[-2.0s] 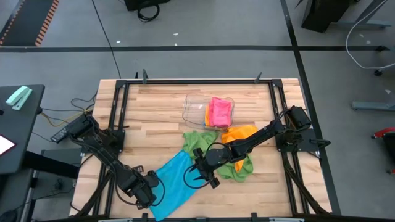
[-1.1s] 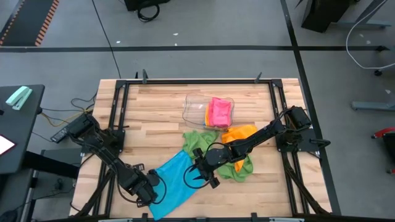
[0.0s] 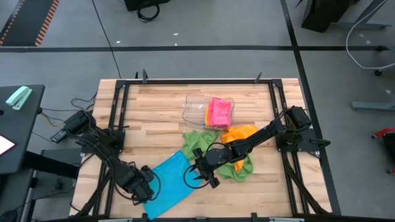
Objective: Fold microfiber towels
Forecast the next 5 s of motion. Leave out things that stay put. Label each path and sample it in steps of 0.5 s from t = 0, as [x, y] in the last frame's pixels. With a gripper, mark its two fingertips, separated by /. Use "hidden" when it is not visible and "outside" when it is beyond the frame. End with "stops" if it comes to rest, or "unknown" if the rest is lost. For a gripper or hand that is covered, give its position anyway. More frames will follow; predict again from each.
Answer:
robot's left gripper: [135, 186]/[135, 187] [133, 181]/[134, 183] [130, 177]/[132, 184] [141, 181]/[142, 189] [151, 181]/[153, 189] [150, 179]/[151, 187] [150, 179]/[151, 186] [150, 179]/[151, 186] [150, 180]/[152, 186] [152, 181]/[153, 188] [141, 185]/[138, 193]
robot's right gripper: [193, 180]/[189, 173] [193, 180]/[189, 173] [193, 180]/[189, 173] [191, 179]/[187, 172] [183, 160]/[182, 153] [179, 157]/[178, 151] [180, 156]/[179, 152] [180, 154]/[180, 154] [179, 150]/[179, 150] [180, 149]/[180, 146] [183, 152]/[182, 145]

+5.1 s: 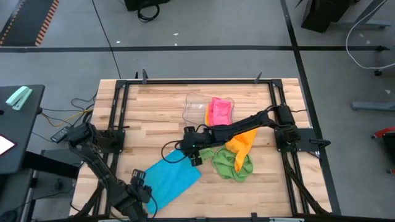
blue microfiber towel: [168, 181] [167, 181] [167, 181] [167, 181] [167, 181] [168, 180] [169, 179] [172, 177] [175, 175] stops
robot's left gripper: [139, 185]/[136, 194] [139, 185]/[134, 194] [141, 186]/[136, 193] [140, 188]/[137, 192] [140, 190]/[140, 190] [145, 188]/[145, 189] [145, 186]/[145, 186] [148, 181]/[148, 181] [157, 176]/[157, 176] [167, 170]/[167, 170] [168, 170]/[168, 170]
robot's right gripper: [183, 152]/[182, 145] [184, 157]/[182, 150] [183, 157]/[182, 150] [184, 162]/[182, 155] [185, 180]/[182, 173] [182, 188]/[180, 180] [178, 195]/[177, 187] [181, 197]/[180, 189] [186, 196]/[185, 187] [190, 197]/[189, 188] [191, 195]/[191, 187]

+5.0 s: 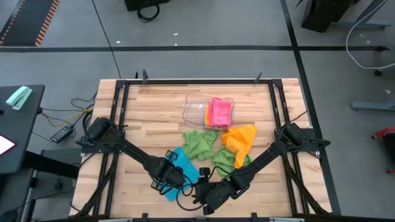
robot's left gripper: [168, 170]/[168, 170] [168, 168]/[164, 177] [161, 178]/[155, 186] [160, 177]/[154, 183] [159, 176]/[155, 180] [160, 181]/[160, 181] [162, 185]/[161, 186] [160, 186]/[159, 186] [162, 185]/[161, 185] [163, 181]/[162, 182] [165, 179]/[165, 180]
robot's right gripper: [191, 195]/[191, 187] [192, 195]/[191, 186] [197, 190]/[197, 182] [197, 191]/[197, 182] [196, 191]/[196, 183] [193, 195]/[193, 187] [190, 200]/[190, 190] [187, 197]/[188, 186] [186, 190]/[186, 180] [190, 191]/[190, 181] [193, 187]/[193, 177]

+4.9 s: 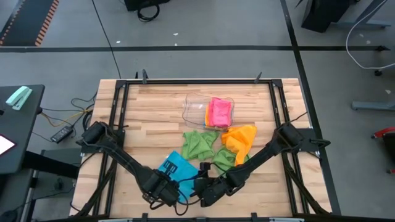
robot's left gripper: [165, 180]/[164, 181] [170, 173]/[169, 174] [178, 168]/[178, 168] [180, 161]/[180, 162] [184, 157]/[183, 161] [180, 172]/[175, 181] [183, 178]/[181, 187] [171, 184]/[169, 191] [157, 188]/[155, 195] [169, 191]/[167, 198] [180, 181]/[180, 188]
robot's right gripper: [192, 188]/[192, 178] [194, 183]/[195, 173] [200, 183]/[200, 173] [205, 184]/[205, 174] [206, 185]/[206, 174] [207, 178]/[208, 168] [202, 172]/[201, 163] [203, 172]/[202, 163] [193, 183]/[191, 174] [193, 184]/[190, 175] [193, 180]/[190, 171]

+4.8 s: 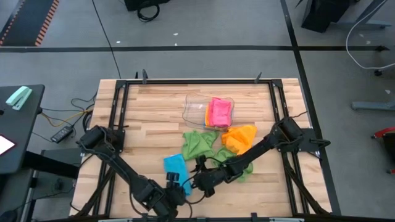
robot's left gripper: [183, 190]/[182, 198] [177, 165]/[177, 170] [173, 159]/[173, 162] [171, 160]/[170, 162] [173, 186]/[171, 192] [175, 195]/[170, 205] [173, 190]/[170, 198] [174, 190]/[172, 196] [176, 184]/[175, 191] [175, 188]/[173, 193] [170, 187]/[169, 192]
robot's right gripper: [193, 181]/[191, 172] [194, 182]/[192, 173] [196, 185]/[193, 176] [192, 185]/[189, 176] [191, 184]/[187, 175] [190, 182]/[187, 173] [190, 196]/[187, 187] [190, 199]/[185, 192] [188, 194]/[182, 188] [188, 190]/[185, 187] [189, 193]/[188, 193]

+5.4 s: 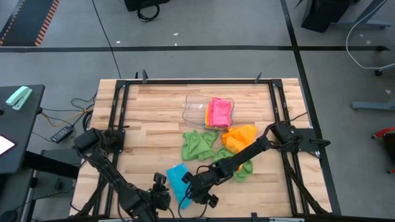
blue microfiber towel: [182, 186] [182, 182] [182, 181] [182, 179] stops
robot's left gripper: [168, 189]/[167, 193] [170, 187]/[169, 191] [169, 186]/[169, 190] [172, 190]/[171, 194] [175, 194]/[174, 198] [181, 189]/[180, 192] [179, 187]/[178, 190] [177, 187]/[177, 190] [177, 186]/[176, 189] [175, 188]/[175, 191] [176, 191]/[175, 193]
robot's right gripper: [190, 200]/[190, 200] [188, 193]/[187, 193] [187, 189]/[187, 188] [185, 185]/[185, 185] [185, 183]/[182, 177] [185, 183]/[182, 175] [186, 180]/[183, 173] [184, 186]/[180, 178] [190, 179]/[187, 172] stops

